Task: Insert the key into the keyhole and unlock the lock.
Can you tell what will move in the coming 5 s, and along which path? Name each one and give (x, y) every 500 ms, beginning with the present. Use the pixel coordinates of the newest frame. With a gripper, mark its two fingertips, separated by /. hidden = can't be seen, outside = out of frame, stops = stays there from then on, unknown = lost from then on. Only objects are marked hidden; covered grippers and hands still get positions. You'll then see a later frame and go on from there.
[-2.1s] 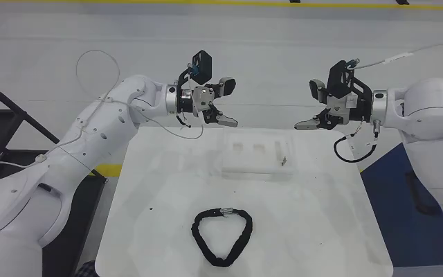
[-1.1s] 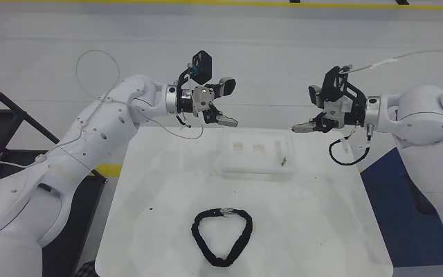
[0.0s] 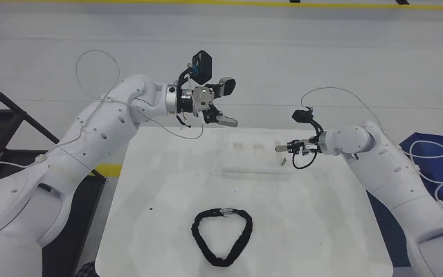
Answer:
small silver key: (284, 161) (284, 161) (284, 161) (284, 161) (284, 161) (283, 157) (281, 150) (279, 148) (292, 137) (296, 136) (297, 136)
robot's left gripper: (235, 84)/(237, 127) (235, 84)/(237, 127) (235, 84)/(237, 127) (235, 84)/(237, 127) (235, 84)/(237, 127) (235, 84)/(237, 127) (235, 84)/(237, 127) (235, 84)/(237, 127) (235, 84)/(237, 127) (235, 84)/(237, 127) (234, 97)/(236, 139)
robot's right gripper: (275, 149)/(299, 148) (275, 149)/(299, 148) (267, 157)/(297, 156) (268, 162)/(292, 161) (274, 163)/(286, 162) (283, 161)/(283, 161) (282, 150)/(283, 150) (279, 146)/(279, 146) (294, 135)/(295, 135) (300, 134)/(300, 134) (300, 134)/(300, 134)

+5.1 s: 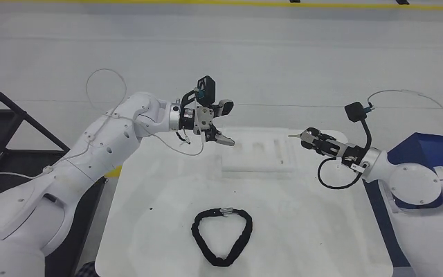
small silver key: (297, 136) (297, 136) (297, 136) (297, 136) (297, 136) (297, 136) (297, 136) (297, 136) (297, 136) (297, 136) (287, 151)
black chain lock with silver padlock: (222, 235) (222, 235) (222, 235) (222, 235) (222, 235) (222, 235) (222, 235) (223, 234) (223, 234) (224, 233) (230, 217)
robot's left gripper: (233, 105)/(234, 146) (234, 141)/(232, 180) (233, 170)/(227, 207) (231, 171)/(225, 208) (230, 174)/(226, 212) (221, 193)/(215, 234) (222, 193)/(219, 233) (223, 195)/(221, 234) (228, 209)/(228, 214) (233, 205)/(233, 206) (240, 191)/(240, 192)
robot's right gripper: (300, 134)/(300, 134) (300, 134)/(300, 134) (300, 134)/(300, 134) (300, 134)/(300, 134) (300, 134)/(300, 134) (300, 134)/(300, 134) (300, 134)/(300, 134) (300, 134)/(300, 134) (300, 134)/(300, 134) (300, 134)/(300, 134) (289, 149)/(289, 149)

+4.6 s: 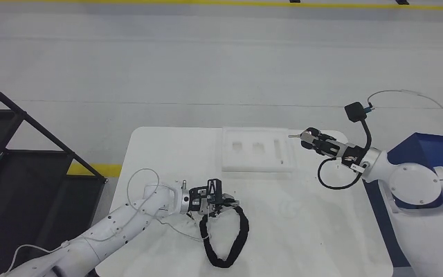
small silver key: (297, 136) (285, 155) (279, 164) (275, 170) (275, 170) (280, 170) (274, 168) (272, 166) (271, 163) stops
black chain lock with silver padlock: (224, 233) (232, 213) (239, 200) (246, 188) (245, 191) (253, 181) (256, 180) (258, 181) (257, 181) (256, 178) (257, 178)
robot's left gripper: (235, 203)/(235, 204) (242, 188)/(242, 189) (247, 178)/(247, 180) (252, 171)/(252, 173) (252, 171)/(252, 173) (258, 168)/(258, 170) (263, 169)/(263, 171) (262, 165)/(262, 166) (261, 163)/(261, 165) stops
robot's right gripper: (300, 134)/(300, 134) (286, 153)/(286, 153) (281, 169)/(281, 169) (277, 168)/(278, 168) (277, 168)/(278, 168) (282, 167)/(283, 167) (274, 166)/(275, 166) (273, 163)/(273, 163) stops

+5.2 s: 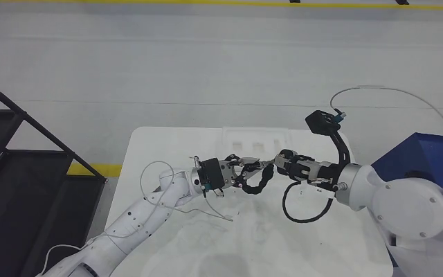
small silver key: (273, 162) (274, 162) (274, 162) (273, 163) (272, 164) (272, 164) (273, 168) (275, 176) (274, 181) stops
black chain lock with silver padlock: (257, 178) (256, 179) (256, 179) (256, 179) (255, 179) (255, 179) (253, 180) (251, 182) (253, 184) (254, 186) (255, 187)
robot's left gripper: (261, 163)/(262, 164) (262, 163)/(262, 164) (261, 162)/(262, 164) (262, 163)/(262, 164) (261, 162)/(261, 163) (261, 163)/(262, 164) (257, 162)/(257, 164) (258, 171)/(259, 172) (261, 172)/(261, 174) (264, 174)/(264, 176) (265, 175)/(265, 177)
robot's right gripper: (274, 159)/(274, 159) (275, 159)/(275, 159) (274, 160)/(275, 160) (273, 161)/(274, 161) (272, 163)/(273, 163) (271, 165)/(272, 165) (273, 170)/(273, 170) (274, 179)/(274, 179) stops

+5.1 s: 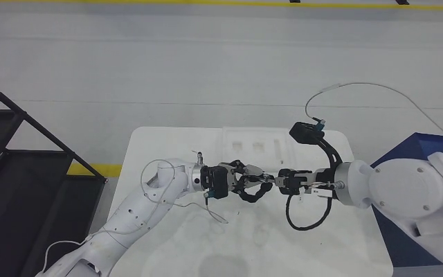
small silver key: (276, 181) (276, 180) (275, 178) (274, 176) (273, 175) (273, 175) (272, 175) stops
robot's right gripper: (274, 181)/(275, 181) (274, 181)/(275, 181) (274, 175)/(275, 175) (272, 173)/(273, 173) (272, 170)/(273, 170) (272, 171)/(272, 171) (271, 170)/(271, 170) (270, 170)/(270, 170) stops

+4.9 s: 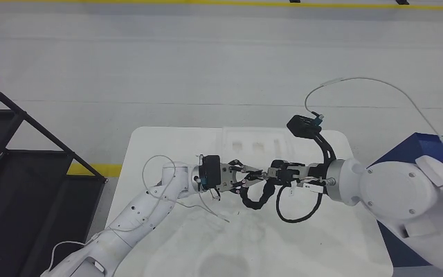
small silver key: (269, 175) (269, 175) (269, 174) (269, 172) (269, 165) (269, 158) (270, 160) (271, 163) (272, 165) (271, 167) (271, 170)
black chain lock with silver padlock: (258, 190) (256, 189) (257, 189) (256, 190) (253, 186) (249, 184) (249, 187) (251, 187) (252, 187) (252, 190) (251, 193)
robot's left gripper: (264, 174)/(264, 175) (263, 174)/(264, 175) (265, 175)/(265, 176) (265, 174)/(265, 176) (260, 168)/(261, 170) (256, 162)/(256, 163) (262, 164)/(262, 166) (263, 168)/(264, 169) (266, 171)/(266, 173) (265, 173)/(266, 174) (263, 176)/(263, 178)
robot's right gripper: (267, 170)/(267, 170) (267, 172)/(267, 172) (266, 172)/(266, 172) (260, 169)/(270, 169) (253, 163)/(289, 155) (260, 184)/(296, 151) (261, 196)/(293, 161) (260, 202)/(286, 157) (258, 209)/(280, 161) (258, 206)/(277, 155) (268, 200)/(282, 154)

